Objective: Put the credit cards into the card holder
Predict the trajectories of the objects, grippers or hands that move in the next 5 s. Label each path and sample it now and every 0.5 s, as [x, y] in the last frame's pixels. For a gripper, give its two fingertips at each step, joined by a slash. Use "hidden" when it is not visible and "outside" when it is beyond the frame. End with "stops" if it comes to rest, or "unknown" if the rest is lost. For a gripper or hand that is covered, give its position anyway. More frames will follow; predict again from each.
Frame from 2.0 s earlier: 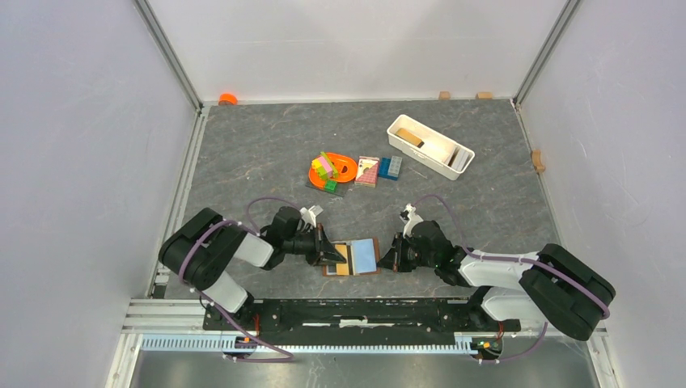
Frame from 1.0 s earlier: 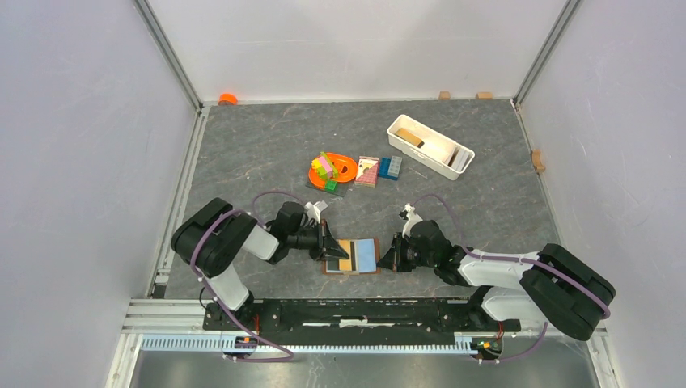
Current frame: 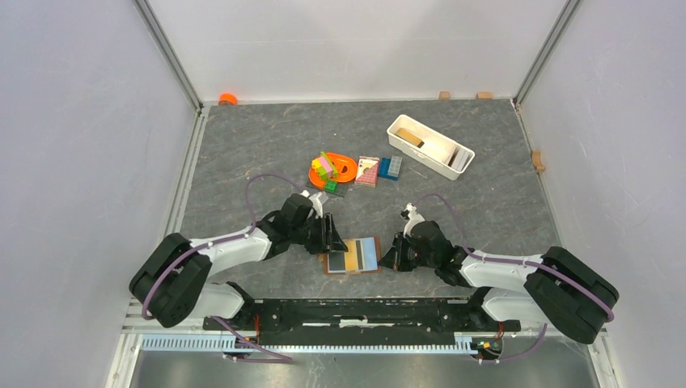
brown card holder: [352, 256] [352, 255] [353, 254] [355, 252] [358, 250] [360, 249] stops
gold credit card: [353, 254] [357, 254] [363, 253] [365, 252] [368, 250] [371, 249] [374, 249] [374, 249] [374, 249] [370, 249] [365, 249]
robot's left gripper: [338, 251]/[347, 249] [347, 259]/[356, 259] [356, 257]/[365, 256] [359, 256]/[368, 255] [334, 244]/[354, 243] [331, 258]/[345, 256] [339, 256]/[339, 256] stops
robot's right gripper: [380, 262]/[380, 262] [380, 262]/[380, 262] [380, 262]/[380, 262] [381, 261]/[381, 261] [386, 259]/[386, 259] [386, 259]/[386, 259] [391, 257]/[395, 257] [383, 254]/[386, 254] [382, 258]/[385, 258] [377, 258]/[379, 257] [367, 253]/[369, 252]

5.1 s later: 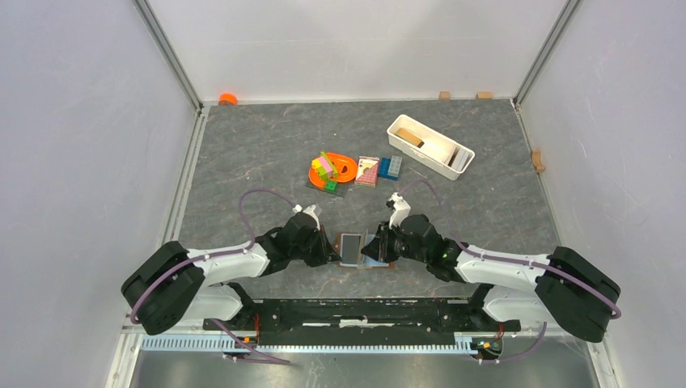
robot's left gripper: [340, 259]/[340, 259] [341, 259]/[341, 259] [325, 258]/[343, 254] [300, 202]/[327, 203] [282, 201]/[311, 206] [283, 202]/[312, 207] [283, 203]/[312, 207] [284, 204]/[313, 208] stops
robot's right gripper: [362, 250]/[364, 249] [353, 252]/[356, 251] [351, 233]/[370, 225] [424, 168]/[451, 167] [451, 148]/[468, 150] [455, 150]/[471, 151] [454, 153]/[472, 156] [448, 154]/[466, 157] [445, 153]/[462, 159] [449, 151]/[461, 156] [457, 156]/[457, 156]

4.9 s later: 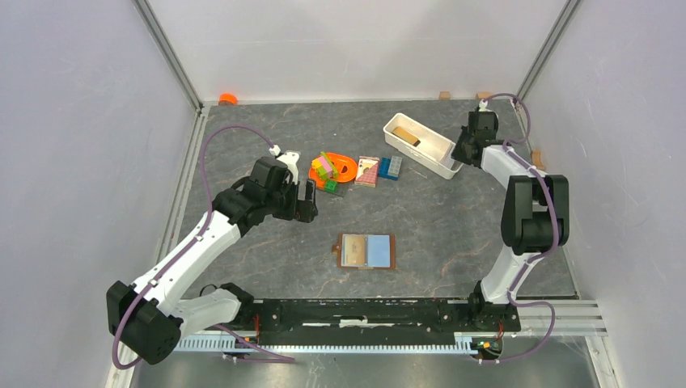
silver card with black stripe: [453, 158] [456, 159] [459, 161] [396, 234] [379, 256] [375, 261] [376, 261] [375, 260] [370, 256] [367, 247] [362, 247]
robot's left gripper: [288, 207]/[316, 212] [288, 207]/[316, 212] [295, 211]/[322, 215] [317, 254]/[339, 252] [324, 261]/[344, 257] [329, 259]/[346, 255] [331, 256]/[346, 253] [333, 254]/[346, 251] stops
robot's right gripper: [456, 156]/[457, 156] [467, 151]/[467, 151] [461, 155]/[461, 155] [397, 227]/[397, 227] [379, 250]/[379, 250] [377, 255]/[377, 255] [380, 255]/[380, 255] [380, 255]/[380, 255] [376, 250]/[376, 250] [371, 241]/[371, 241] [366, 241]/[366, 241]

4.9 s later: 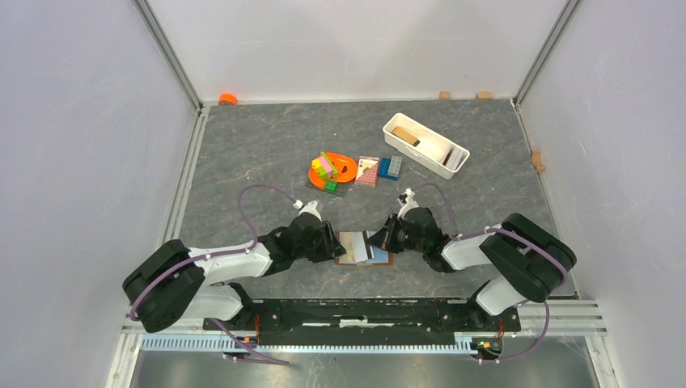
robot's left gripper: [336, 252]/[345, 251] [337, 252]/[344, 251] [337, 252]/[344, 251] [319, 242]/[345, 240] [287, 202]/[315, 203] [276, 201]/[305, 202] stops
robot's right gripper: [367, 241]/[367, 241] [361, 243]/[361, 243] [356, 243]/[358, 243] [372, 220]/[394, 218] [426, 161]/[454, 161] [445, 149]/[465, 151] [442, 153]/[463, 156] [438, 151]/[458, 157] [441, 146]/[458, 154] [453, 155]/[453, 155] [463, 147]/[463, 147]

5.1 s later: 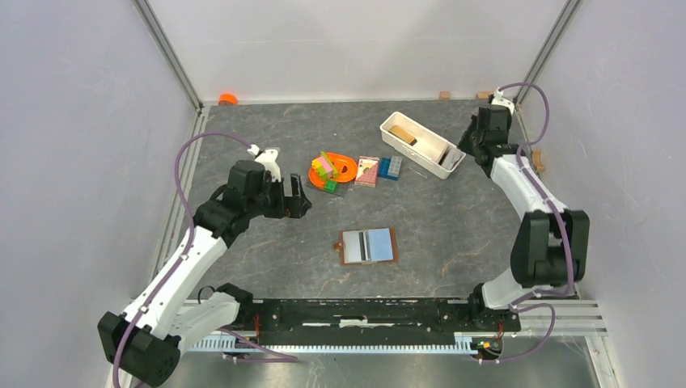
silver patterned credit card: [453, 158] [404, 185] [379, 203] [361, 219] [358, 243] [362, 254] [362, 250] [363, 249] stops
robot's left gripper: [283, 202]/[310, 204] [321, 209]/[339, 211] [347, 216]/[360, 221] [358, 215]/[358, 215] [356, 244]/[356, 244] [362, 250]/[362, 250] [363, 244]/[363, 244] stops
robot's right gripper: [465, 142]/[465, 142] [410, 175]/[410, 175] [369, 202]/[369, 202] [365, 209]/[365, 209] [376, 231]/[390, 225] [387, 241]/[402, 236] [391, 244]/[406, 240] [393, 245]/[408, 241] [394, 247]/[408, 243] [390, 246]/[400, 242] [387, 245]/[396, 242]

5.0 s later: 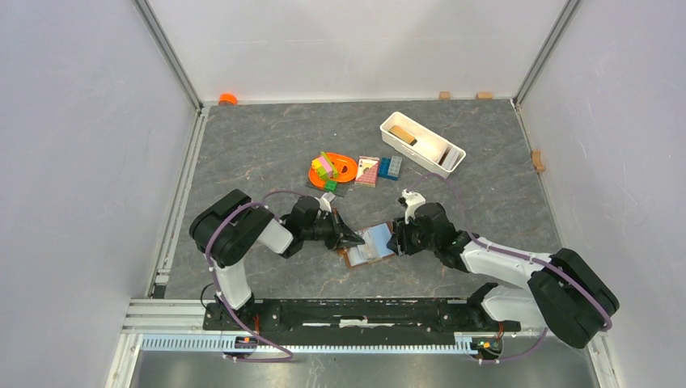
robot's left gripper: [364, 242]/[364, 242] [365, 241]/[365, 241] [369, 241]/[369, 241] [357, 236]/[365, 233] [348, 242]/[361, 240] [355, 244]/[367, 242] [364, 241]/[375, 239] [368, 239]/[380, 236] [334, 236]/[354, 234] [324, 247]/[343, 246] [333, 247]/[334, 247]

